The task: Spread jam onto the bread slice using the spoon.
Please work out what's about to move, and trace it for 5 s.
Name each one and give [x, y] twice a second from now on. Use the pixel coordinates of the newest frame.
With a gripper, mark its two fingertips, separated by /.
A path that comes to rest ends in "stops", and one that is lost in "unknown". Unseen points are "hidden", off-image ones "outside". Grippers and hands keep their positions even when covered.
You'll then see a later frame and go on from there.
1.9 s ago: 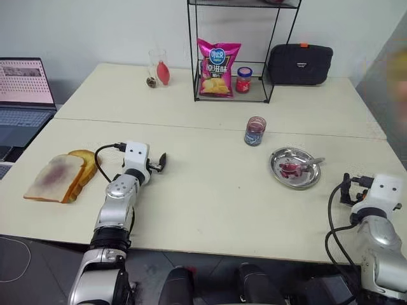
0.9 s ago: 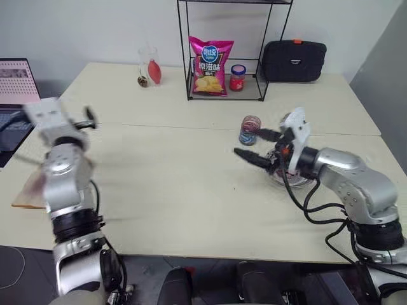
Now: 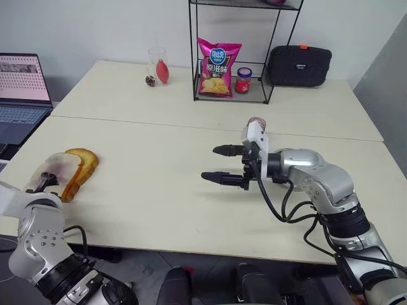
white bread slice: [54, 176] [54, 176] [51, 175] [33, 142] [169, 129] [202, 141] [207, 148] [206, 150] [210, 150] [209, 150] [206, 150]
left gripper: [43, 174]/[39, 196] [46, 177]/[42, 194] [39, 185]/[41, 190] [24, 140]/[25, 146] [161, 120]/[160, 128] [193, 133]/[191, 138] [196, 142]/[194, 147] [194, 144]/[194, 150] [206, 128]/[219, 146] [240, 145]/[245, 171] [246, 148]/[250, 176]
right gripper: [201, 175]/[212, 150] [204, 169]/[218, 146] [206, 167]/[221, 145] [210, 161]/[226, 140] [214, 155]/[233, 137] [216, 152]/[237, 135] [217, 151]/[239, 134] [225, 151]/[248, 136] [262, 148]/[287, 140] [317, 148]/[324, 156] [312, 149]/[317, 161]

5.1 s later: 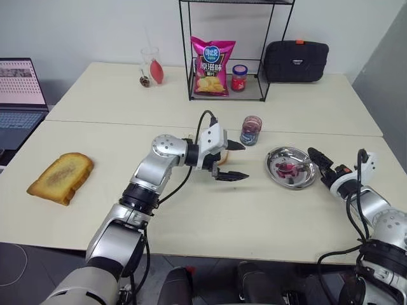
metal spoon: [298, 164] [298, 164] [298, 164] [299, 161] [290, 112] [276, 103] [262, 115] [255, 122] [257, 118] [261, 114] [264, 112]
left gripper: [245, 148]/[249, 176] [240, 150]/[245, 177] [240, 149]/[245, 177] [240, 147]/[245, 175] [222, 138]/[235, 160] [213, 134]/[230, 153] [209, 134]/[228, 153] [207, 132]/[226, 151] [207, 130]/[226, 148] stops
right gripper: [308, 149]/[314, 161] [308, 142]/[315, 161] [311, 149]/[313, 159] [314, 146]/[315, 154] [308, 95]/[309, 101] [288, 84]/[289, 89] [265, 95]/[267, 101] [257, 101]/[259, 108] [265, 97]/[267, 106] [273, 94]/[275, 103] [279, 93]/[280, 102]

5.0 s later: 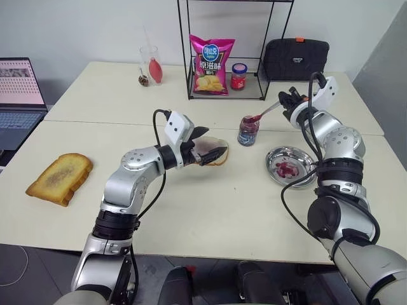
metal spoon: [264, 112] [270, 111] [250, 101] [218, 120] [203, 131] [221, 129] [216, 124] [208, 128] [210, 133] [223, 133] [211, 128]
left gripper: [209, 129]/[228, 147] [212, 125]/[229, 145] [198, 132]/[216, 152] [174, 149]/[195, 165] [160, 158]/[184, 171] [164, 154]/[187, 168] [166, 151]/[188, 166] [163, 154]/[185, 169] [159, 154]/[181, 169] [162, 154]/[184, 170] [162, 155]/[184, 170]
right gripper: [279, 93]/[280, 102] [286, 91]/[286, 100] [267, 82]/[268, 90] [225, 97]/[227, 105] [205, 105]/[207, 115] [222, 105]/[225, 115] [222, 100]/[224, 110] [216, 105]/[218, 114] [217, 111]/[219, 120] [230, 113]/[232, 121] [219, 105]/[221, 114]

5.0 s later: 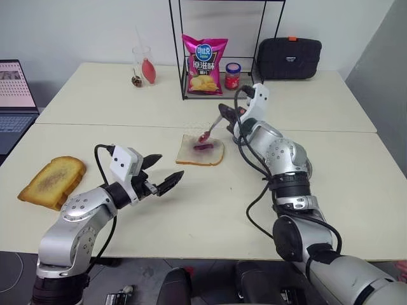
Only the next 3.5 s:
metal spoon: [211, 128] [204, 137] [215, 136] [241, 140] [299, 152] [312, 165] [309, 168] [307, 166]
left gripper: [162, 155]/[184, 170] [161, 157]/[183, 173] [163, 155]/[185, 171] [184, 153]/[200, 173] [228, 153]/[234, 180] [249, 154]/[252, 182] [247, 148]/[252, 176] [229, 140]/[237, 166]
right gripper: [219, 105]/[221, 114] [211, 115]/[213, 124] [222, 114]/[224, 123] [252, 118]/[254, 127] [318, 132]/[318, 142] [332, 147]/[332, 158] [324, 143]/[329, 166] [333, 136]/[342, 160]

